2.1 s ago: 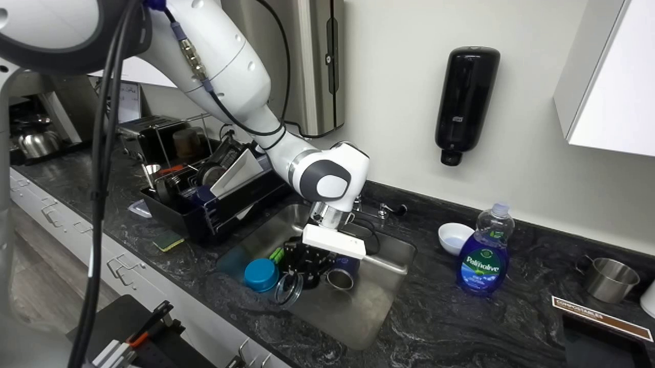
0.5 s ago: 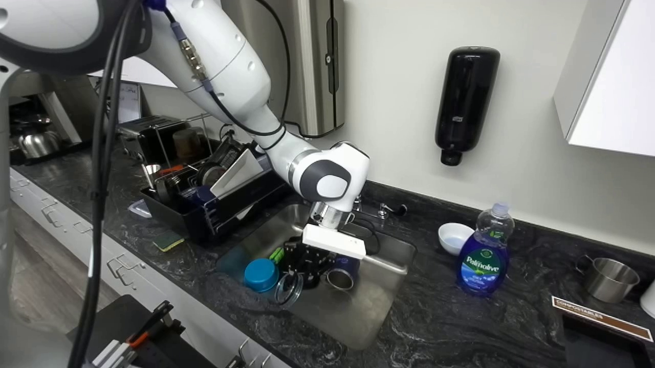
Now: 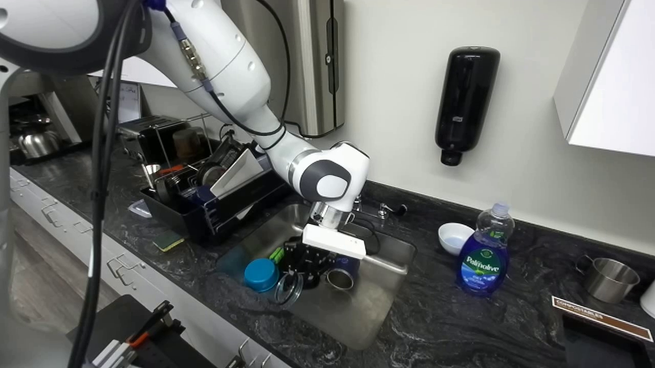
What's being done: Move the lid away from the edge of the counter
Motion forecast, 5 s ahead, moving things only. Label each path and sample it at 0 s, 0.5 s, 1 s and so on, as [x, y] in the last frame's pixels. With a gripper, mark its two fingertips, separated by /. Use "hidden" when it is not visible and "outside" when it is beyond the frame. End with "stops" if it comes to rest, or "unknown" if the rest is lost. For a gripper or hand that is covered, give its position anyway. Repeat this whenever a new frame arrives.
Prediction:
clear plastic lid: [289, 289] [289, 289] [289, 289] [289, 289] [289, 289] [289, 289] [289, 289] [289, 289] [289, 289] [293, 278] [305, 248]
gripper: [303, 285]/[294, 284] [303, 285]/[294, 284] [303, 285]/[294, 284] [303, 285]/[294, 284] [303, 285]/[294, 284] [303, 285]/[294, 284] [303, 285]/[294, 284] [303, 285]/[294, 284] [303, 285]/[294, 284] [308, 278]/[299, 276] [319, 240]/[309, 240]

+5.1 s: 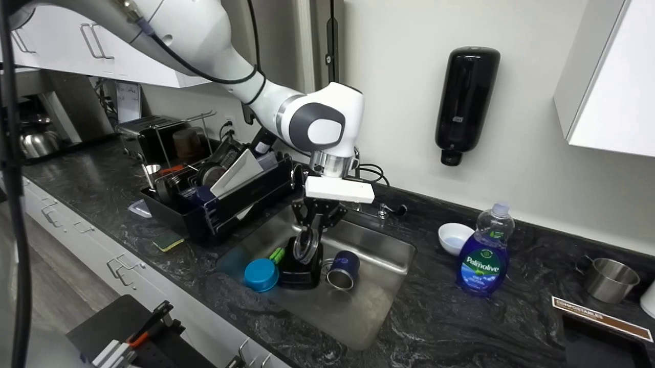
clear plastic lid: [306, 244] [328, 257] [352, 266] [361, 269] [369, 273] [380, 274] [393, 278] [402, 285] [407, 290] [411, 293] [417, 295]
gripper: [319, 239]/[309, 238] [339, 250]/[330, 252] [361, 250]/[351, 253] [375, 252]/[365, 255] [375, 257]/[367, 260] [379, 266]/[371, 269] [392, 266]/[385, 270] [401, 274]/[394, 279] [404, 278]/[397, 282] [406, 283]/[399, 287] [413, 284]/[407, 288]

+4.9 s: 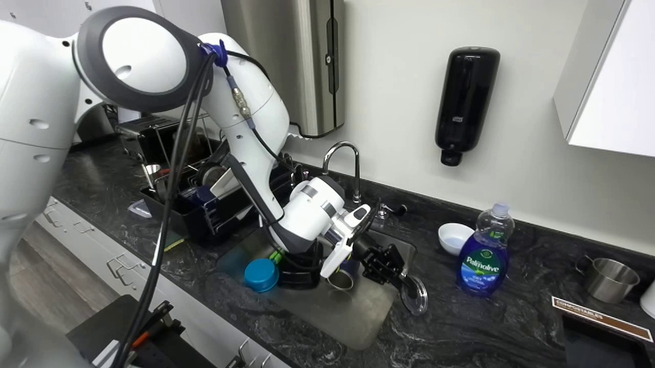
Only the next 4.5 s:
gripper: [410, 283]/[404, 288] [418, 284]/[412, 289] [417, 283]/[411, 288] [416, 283]/[411, 288] [419, 280]/[408, 290] [419, 273]/[400, 290] [411, 264]/[393, 280] [399, 259]/[377, 272] [380, 261]/[353, 270] [353, 256]/[323, 259]

